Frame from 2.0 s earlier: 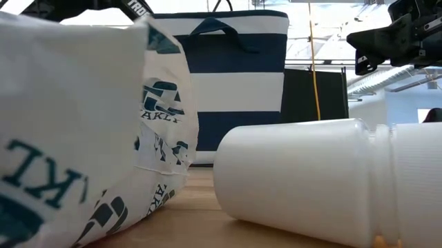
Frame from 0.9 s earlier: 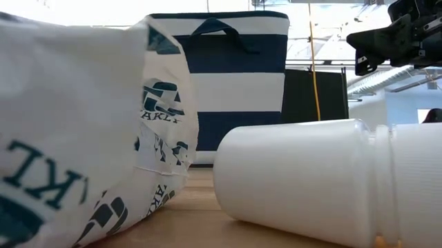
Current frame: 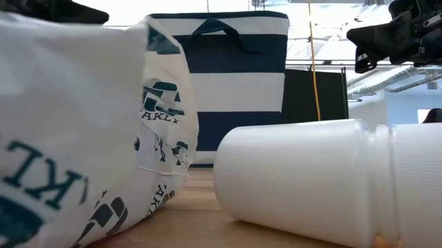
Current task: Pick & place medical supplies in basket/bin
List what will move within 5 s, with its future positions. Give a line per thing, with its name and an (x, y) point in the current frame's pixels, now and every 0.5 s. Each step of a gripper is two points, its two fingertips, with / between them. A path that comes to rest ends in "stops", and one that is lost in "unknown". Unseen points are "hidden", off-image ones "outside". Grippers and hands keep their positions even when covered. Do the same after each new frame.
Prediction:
robot's left gripper: (137, 9)/(137, 9) (132, 31)/(132, 31) (136, 44)/(135, 43) (137, 43)/(135, 41) (136, 46)/(134, 44) (135, 51)/(133, 49) (135, 53)/(133, 51) (135, 53)/(133, 51) (134, 55)/(132, 52) stops
robot's right gripper: (350, 38)/(350, 38) (350, 35)/(350, 35) outside outside outside (377, 50)/(313, 78) (416, 132)/(341, 135) (386, 116)/(332, 128) (346, 20)/(319, 42) (374, 103)/(312, 114) (370, 135)/(319, 138)

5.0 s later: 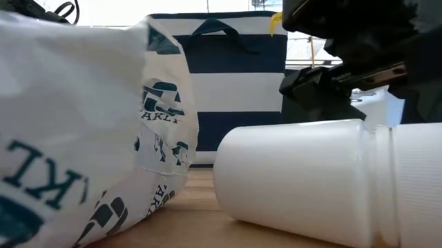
orange pill bottle with white cap: (395, 203) hidden hidden hidden hidden hidden (373, 24) hidden hidden hidden (222, 5)
robot's right gripper: (370, 135)/(319, 138) (335, 121)/(310, 127) outside outside outside/(358, 9) (378, 1)/(359, 19) (372, 7)/(356, 23) outside/(343, 8) outside outside (227, 6)/(228, 15)

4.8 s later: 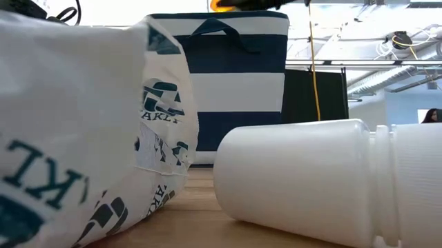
orange pill bottle with white cap: (224, 2) (219, 10) (218, 6) hidden hidden hidden hidden hidden hidden hidden hidden
robot's right gripper: outside/(233, 5) (227, 5)/(227, 14) outside/(225, 9) (232, 18)/(232, 25) (239, 70)/(238, 72) (222, 61)/(222, 62) (199, 83)/(199, 84) (190, 121)/(191, 122) (195, 133)/(195, 134) (195, 133)/(195, 134) (193, 118)/(193, 121)

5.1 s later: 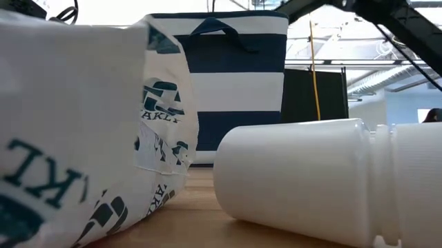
robot's left gripper: (138, 67)/(136, 66) (137, 67)/(136, 65) (137, 66)/(135, 65) (137, 66)/(135, 65) (137, 66)/(135, 65) (137, 66)/(135, 65) (137, 67)/(135, 65) (137, 67)/(136, 66) (136, 67)/(135, 65) (134, 24)/(132, 21) outside
robot's right gripper: (192, 106)/(193, 109) (205, 44)/(206, 51) outside outside outside outside (355, 6)/(355, 6) (355, 16)/(355, 16) stops

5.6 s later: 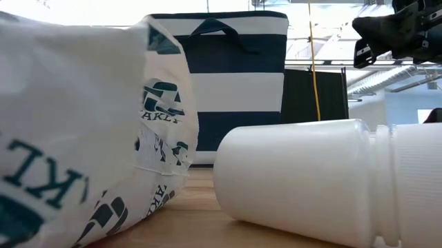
white packet with teal logos: (86, 130) (86, 130) (86, 130) (97, 131) (85, 141) (61, 153) (35, 22) hidden (26, 22) (72, 10) hidden
robot's left gripper: outside (26, 8)/outside (2, 25)/outside (14, 51)/outside outside outside outside outside outside outside outside
robot's right gripper: (355, 18)/(355, 18) (355, 18)/(355, 18) (347, 32)/(347, 32) (346, 34)/(346, 34) (346, 34)/(346, 34) (346, 34)/(346, 34) (347, 33)/(347, 33) (349, 29)/(349, 29) stops

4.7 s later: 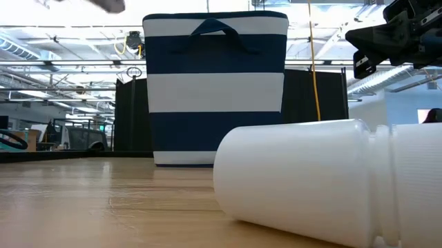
white packet with teal logos: (102, 2) hidden (211, 1) (211, 9) hidden hidden hidden hidden hidden hidden hidden
robot's left gripper: outside outside outside outside (242, 26)/(242, 26) (244, 58)/(244, 58) (244, 81)/(244, 81) (236, 98)/(236, 98) (235, 100)/(235, 100) (238, 96)/(238, 96) (252, 95)/(252, 95)
robot's right gripper: (349, 29)/(349, 29) (349, 23)/(349, 23) (349, 21)/(349, 21) (349, 20)/(349, 20) (349, 20)/(349, 20) (349, 21)/(349, 21) (349, 21)/(349, 21) (349, 21)/(349, 21) (349, 20)/(349, 20) stops

